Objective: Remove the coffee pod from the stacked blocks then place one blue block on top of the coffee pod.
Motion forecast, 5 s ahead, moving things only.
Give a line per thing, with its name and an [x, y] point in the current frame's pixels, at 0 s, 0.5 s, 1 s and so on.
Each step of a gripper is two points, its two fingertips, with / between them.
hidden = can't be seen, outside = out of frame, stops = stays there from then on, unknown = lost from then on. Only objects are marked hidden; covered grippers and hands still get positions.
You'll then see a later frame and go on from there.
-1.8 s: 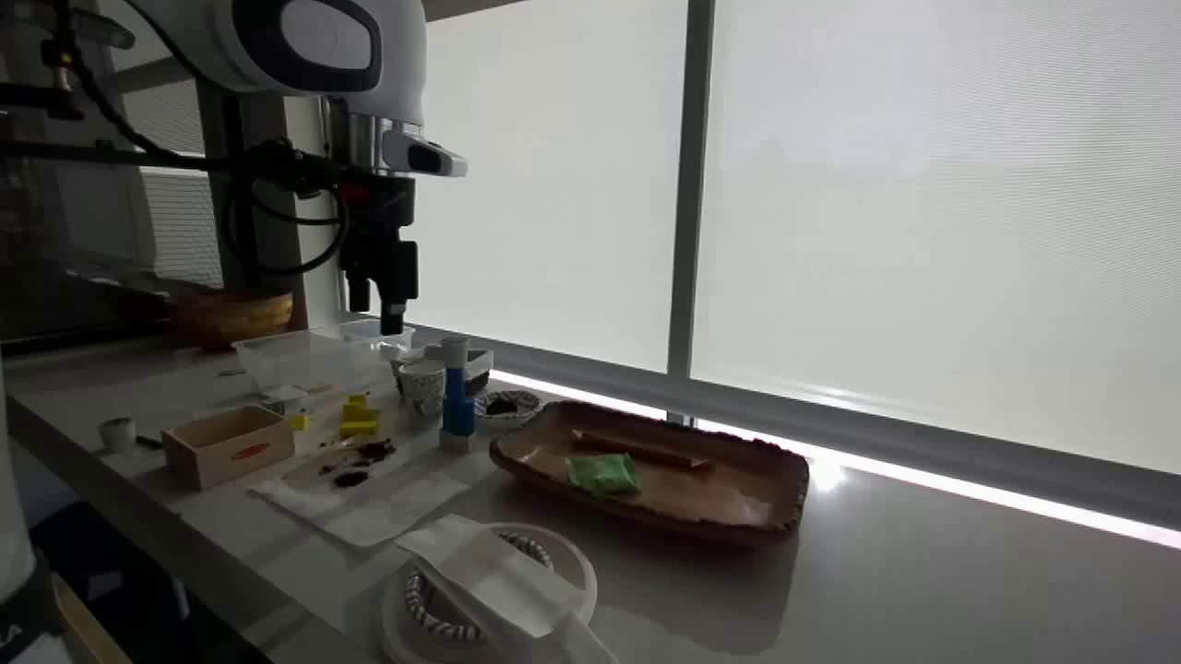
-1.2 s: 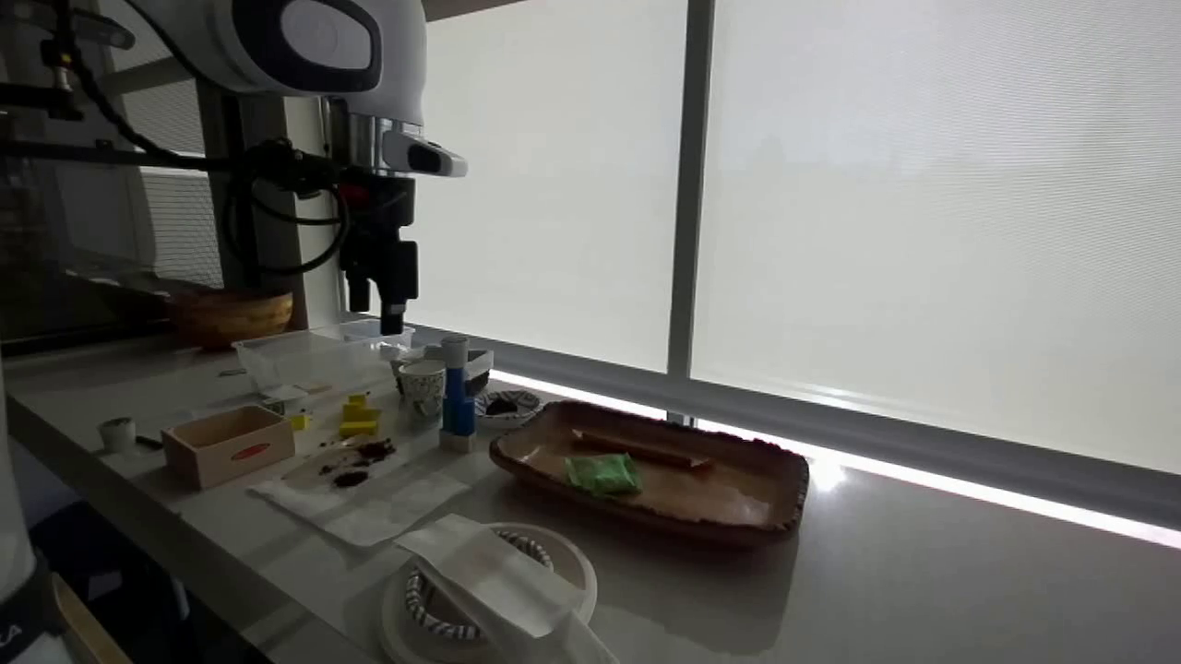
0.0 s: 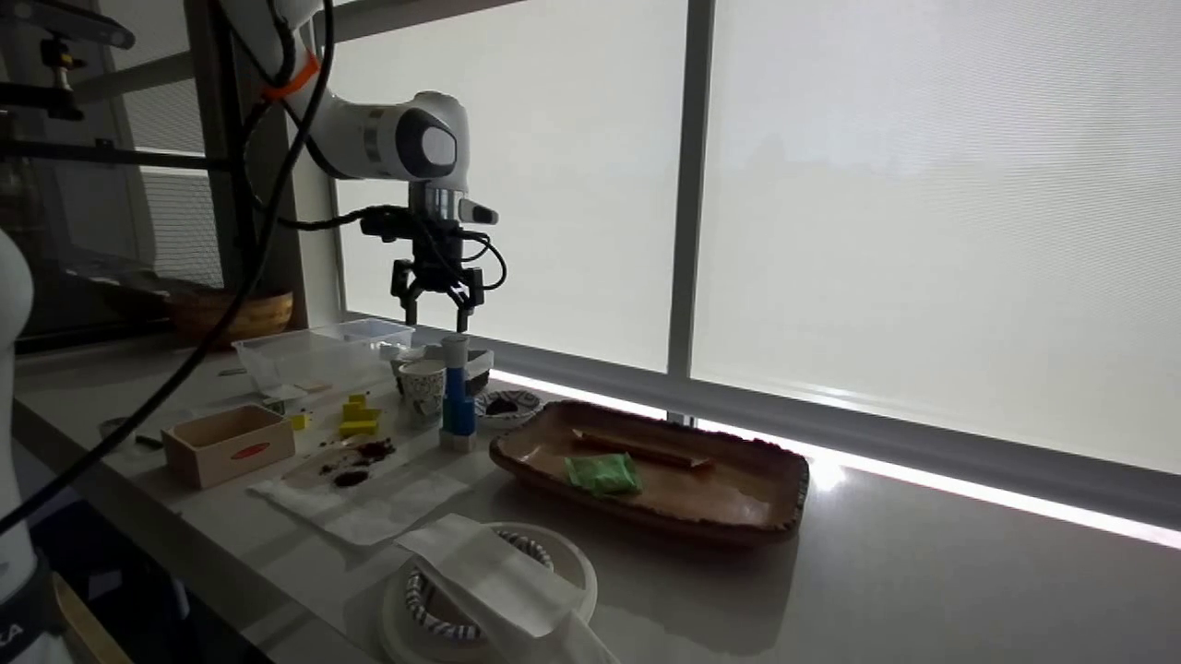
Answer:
white coffee pod: [454, 350] [453, 350] [453, 350] [447, 348] [434, 342] [414, 348] [375, 404] [383, 458] [395, 479] stops
gripper: [461, 332]/[414, 326] [472, 336]/[428, 331] [466, 343]/[438, 340] [469, 343]/[437, 340] [469, 338]/[443, 336] [428, 333]/[398, 327] [394, 397]/[364, 389] [402, 452]/[375, 445] [419, 472]/[390, 460] [451, 402]/[411, 388] [460, 359]/[419, 346]

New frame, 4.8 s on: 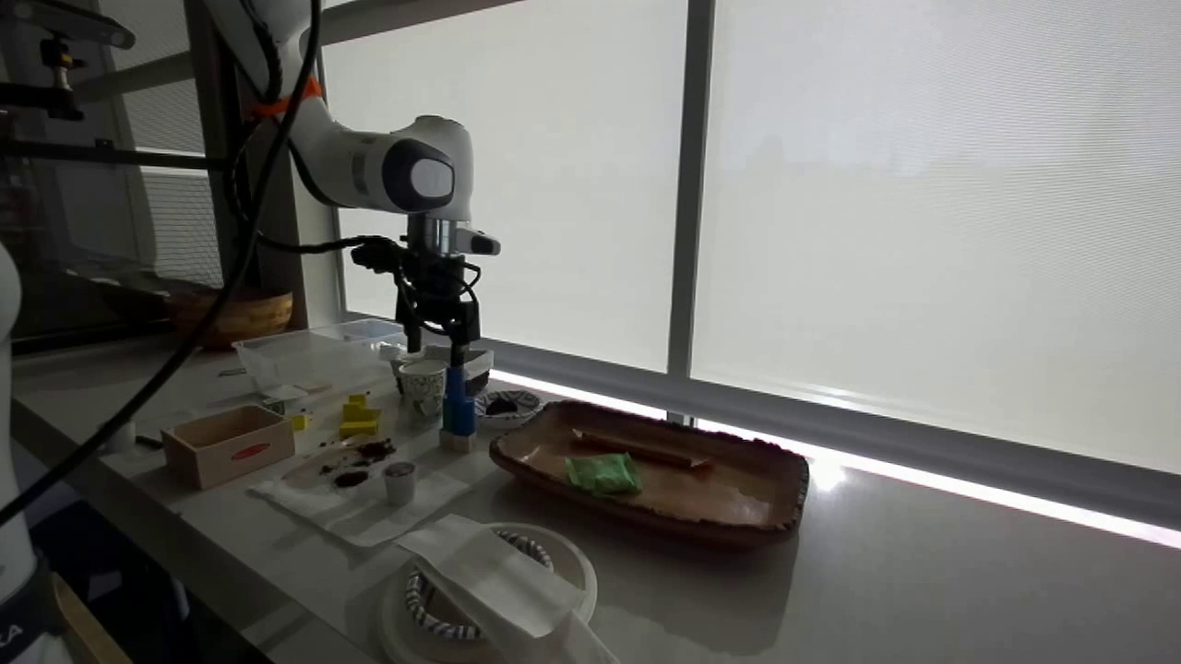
blue cylindrical block: [456, 382] [456, 382] [456, 382] [456, 382] [456, 382] [456, 382] [456, 382] [456, 382] [418, 389] [378, 397] [350, 422]
gripper: [457, 366]/[416, 353] [462, 362]/[421, 350] [467, 368]/[432, 359] [473, 370]/[443, 363] [478, 370]/[448, 364] [474, 374]/[445, 368] [466, 377]/[442, 373] [460, 378]/[446, 376] [457, 362]/[442, 360] [401, 362]/[384, 359] [352, 419]/[334, 414]

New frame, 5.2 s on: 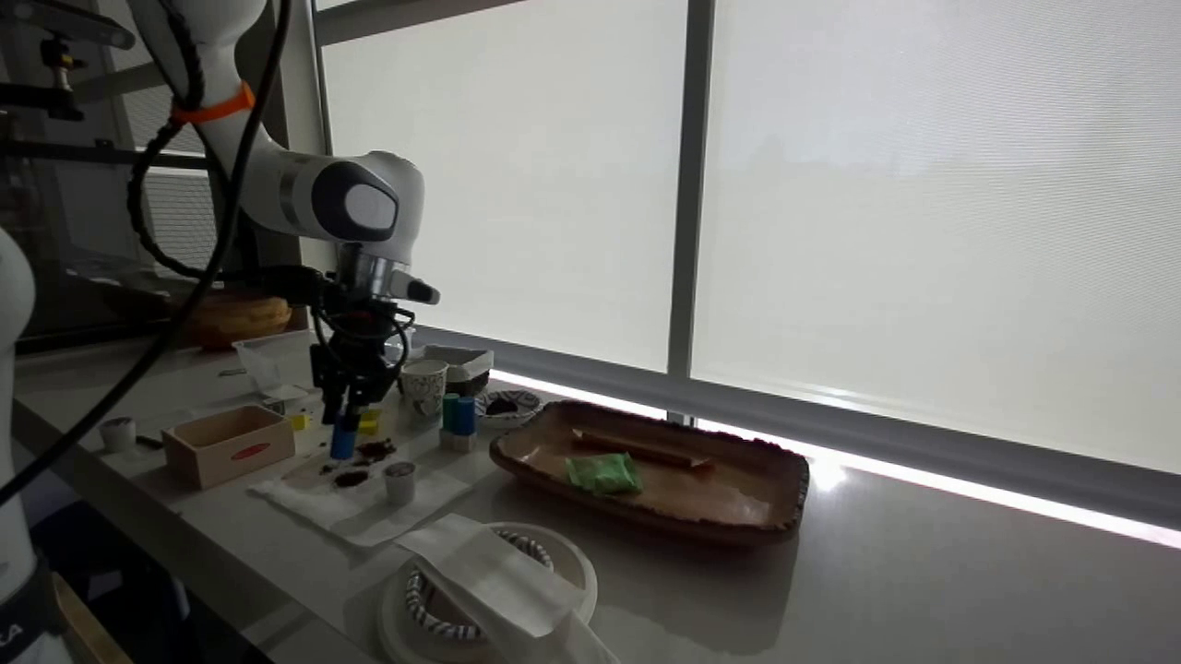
blue cylindrical block: [343, 439] [359, 448] [373, 444] [379, 445] [385, 446] [392, 448] stops
gripper: [350, 430]/[332, 424] [362, 441]/[347, 434] [374, 438]/[361, 431] [380, 439]/[368, 431] [385, 438]/[374, 431] [393, 440]/[381, 433] [399, 442]/[388, 435] [400, 446]/[388, 439] [403, 448]/[384, 437] [415, 438]/[381, 420] [432, 394]/[396, 379]

